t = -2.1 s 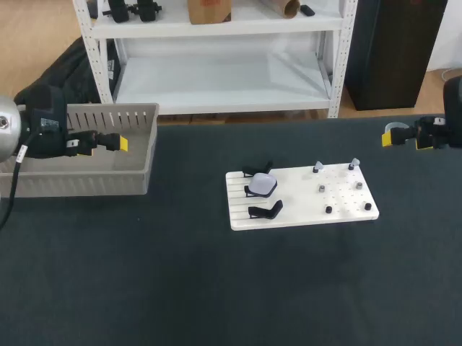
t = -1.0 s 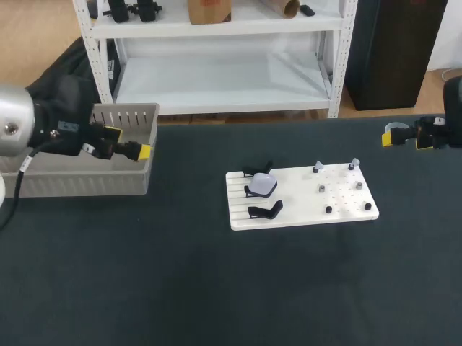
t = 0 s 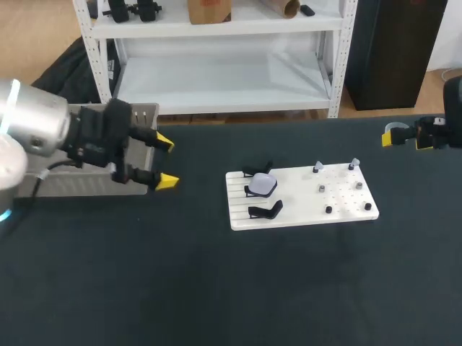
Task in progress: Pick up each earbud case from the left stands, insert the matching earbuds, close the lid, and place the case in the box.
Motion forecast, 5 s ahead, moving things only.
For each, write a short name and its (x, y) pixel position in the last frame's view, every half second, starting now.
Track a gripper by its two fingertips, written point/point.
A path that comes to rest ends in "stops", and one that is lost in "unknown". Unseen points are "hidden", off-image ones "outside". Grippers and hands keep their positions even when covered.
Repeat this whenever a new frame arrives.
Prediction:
robot's left gripper: (171, 148)/(175, 180) (205, 165)/(212, 196) (215, 163)/(222, 195) (238, 165)/(247, 192) (248, 170)/(257, 197) (252, 175)/(258, 194) (255, 177)/(260, 195) (260, 181)/(265, 196) (261, 183)/(264, 195) (261, 184)/(263, 192) (259, 182)/(261, 188)

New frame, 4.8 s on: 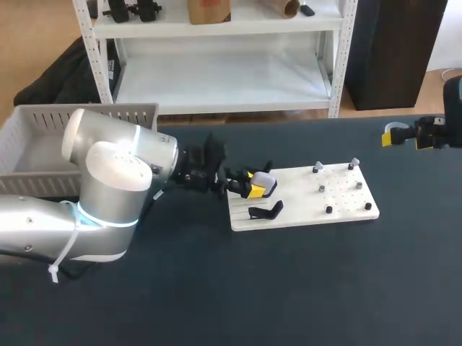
lavender earbud case: (263, 183) (258, 170) (267, 155) (281, 148) (283, 149) (281, 151) (271, 148) (257, 140) (249, 131) (247, 128) (246, 126)
robot's left gripper: (260, 185)/(262, 191) (256, 171)/(258, 178) (265, 155)/(268, 162) (281, 147)/(284, 155) (282, 150)/(285, 157) (278, 154)/(281, 162) (276, 161)/(279, 169) (256, 140)/(258, 148) (252, 135)/(253, 143) (252, 135)/(253, 143) (249, 129)/(250, 136)
robot's right gripper: (386, 142)/(418, 145) (386, 142)/(418, 145) (358, 151)/(390, 152) (310, 172)/(342, 170) (298, 164)/(329, 162) (290, 158)/(321, 156) (297, 148)/(327, 145) (338, 155)/(368, 143) (347, 157)/(383, 147) (349, 159)/(386, 148) (356, 167)/(392, 152)

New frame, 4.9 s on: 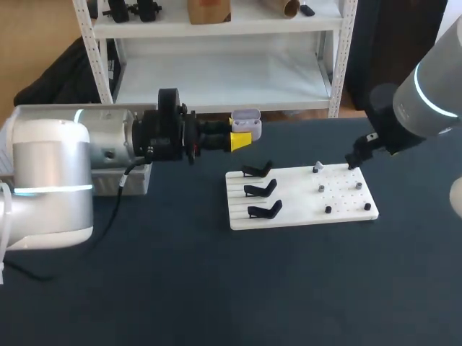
lavender earbud: hidden hidden hidden (354, 163) (354, 163) (354, 163) (354, 163) (356, 162) (359, 154) (361, 155) (363, 162)
robot's right gripper: (354, 166)/(390, 151) (365, 172)/(398, 153) (354, 170)/(386, 154) (354, 165)/(376, 155) (353, 169)/(373, 160) (354, 170)/(366, 164) (352, 169)/(364, 164) (355, 169)/(362, 166) (355, 154)/(362, 152) (352, 161)/(360, 160) (360, 164)/(368, 163)

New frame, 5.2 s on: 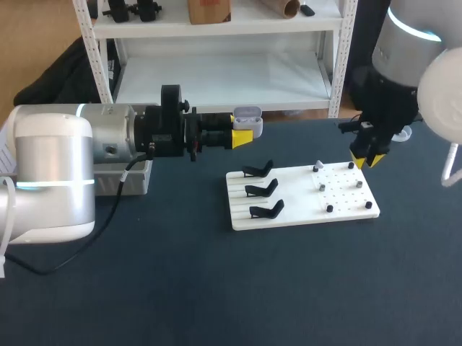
lavender earbud: (365, 163) (349, 151) (326, 136) (300, 124) (275, 112) (262, 108) (258, 110) (254, 112) (252, 114) (252, 117) (252, 119)
robot's right gripper: (361, 165)/(368, 164) (348, 150)/(357, 151) (318, 139)/(327, 141) (313, 145)/(322, 147) (274, 121)/(283, 123) (254, 107)/(263, 108) (250, 117)/(259, 118) (252, 116)/(260, 118) (251, 117)/(260, 119) (251, 121)/(259, 123) (251, 123)/(260, 124)

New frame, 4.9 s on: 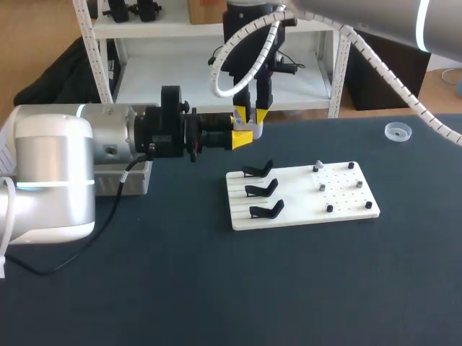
robot's right gripper: (251, 122)/(260, 124) (252, 124)/(260, 125) (241, 112)/(259, 115) (271, 112)/(300, 115) (281, 114)/(331, 126) (299, 124)/(346, 135) (314, 159)/(355, 169) (303, 150)/(340, 163) (303, 152)/(341, 164) (305, 156)/(337, 170) (310, 161)/(330, 170)

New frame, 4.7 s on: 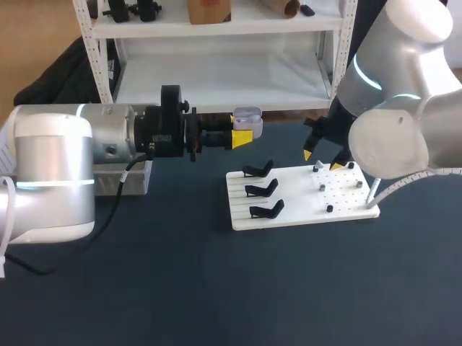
lavender earbud: (319, 165) (319, 165) (319, 165) (319, 165) (319, 165) (319, 165) (319, 165) (319, 163) (321, 149) (334, 131) hidden
robot's right gripper: (310, 158)/(332, 168) (311, 164)/(329, 172) (311, 165)/(327, 172) (315, 167)/(326, 172) (315, 169)/(324, 173) (314, 169)/(325, 174) (314, 169)/(324, 172) (315, 169)/(321, 171) (313, 152)/(320, 154) (335, 134)/(341, 134) (324, 116)/(330, 115)

